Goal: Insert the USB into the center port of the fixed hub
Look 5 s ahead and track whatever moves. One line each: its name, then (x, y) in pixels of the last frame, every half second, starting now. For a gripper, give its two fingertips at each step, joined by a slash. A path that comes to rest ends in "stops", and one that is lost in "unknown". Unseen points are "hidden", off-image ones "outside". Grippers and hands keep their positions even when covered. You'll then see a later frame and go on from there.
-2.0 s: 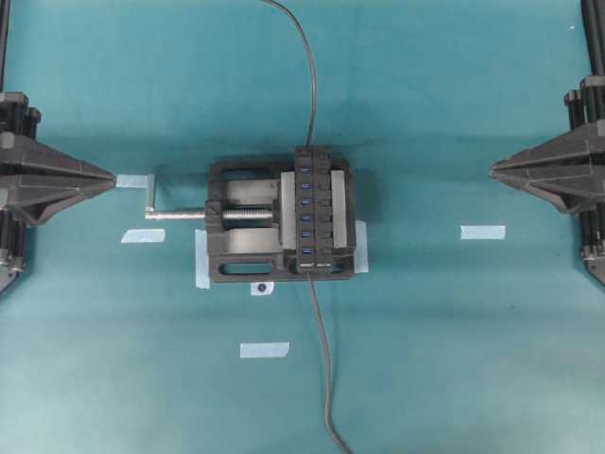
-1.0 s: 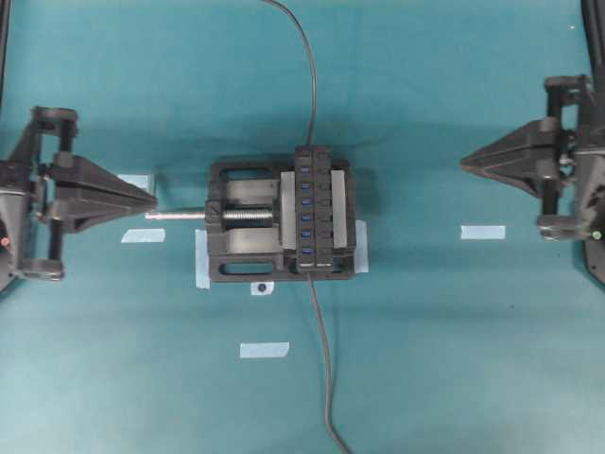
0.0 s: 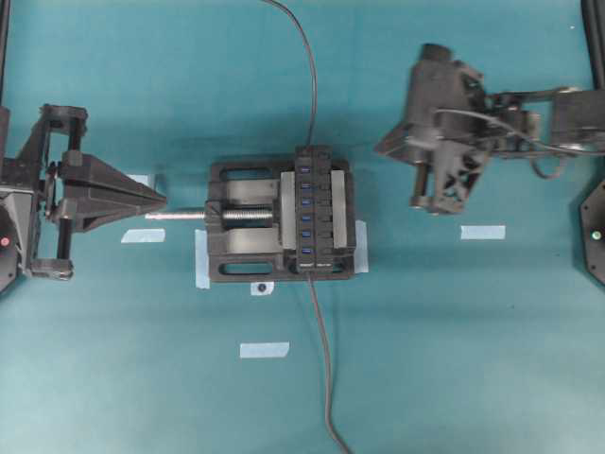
black USB plug with cable: (305, 152) (305, 152) (305, 152) (305, 152) (305, 152) (305, 152) (305, 151) (303, 144) (301, 138) (300, 143) (299, 151)
robot's right gripper: (379, 147)/(379, 146) (343, 144)/(344, 143) (329, 149)/(331, 132) (316, 168)/(323, 116) (300, 172)/(307, 123) (297, 169)/(303, 126) (299, 149)/(300, 145) (299, 148)/(299, 143) (296, 136)/(296, 132) (297, 142)/(298, 138) (295, 151)/(296, 146)

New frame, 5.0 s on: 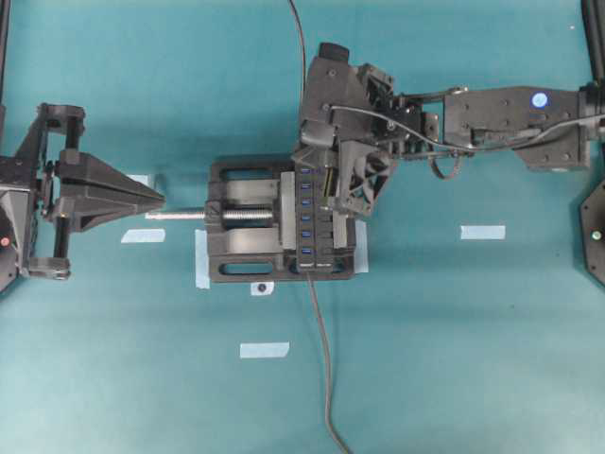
black USB plug with cable: (299, 151) (297, 164) (302, 176) (302, 186) (303, 190) stops
robot's right gripper: (295, 151)/(296, 146) (294, 165)/(295, 161) (299, 176)/(300, 172) (296, 187)/(296, 183) (299, 190)/(300, 186) (299, 192)/(300, 188) (299, 194)/(300, 190) (301, 197)/(302, 193) (301, 197)/(301, 193) (303, 198)/(304, 194) (307, 201)/(307, 197)

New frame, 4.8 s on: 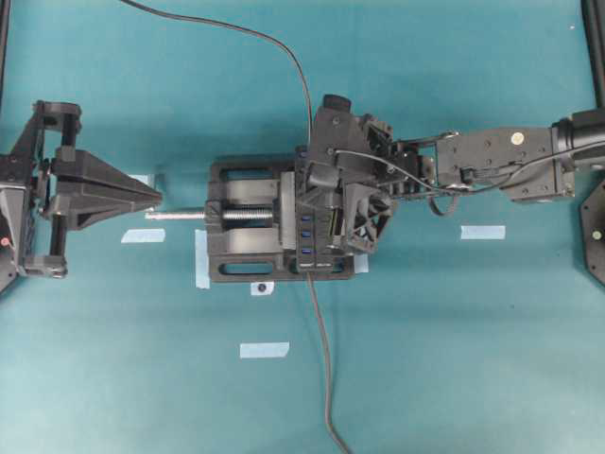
robot's right gripper: (306, 199)/(306, 196) (308, 201)/(309, 197) (305, 201)/(306, 197) (292, 218)/(299, 177) (291, 223)/(299, 173) (294, 222)/(303, 172) (319, 217)/(327, 165) (336, 214)/(344, 161) (361, 213)/(368, 159) (382, 211)/(388, 156) (398, 213)/(402, 158)

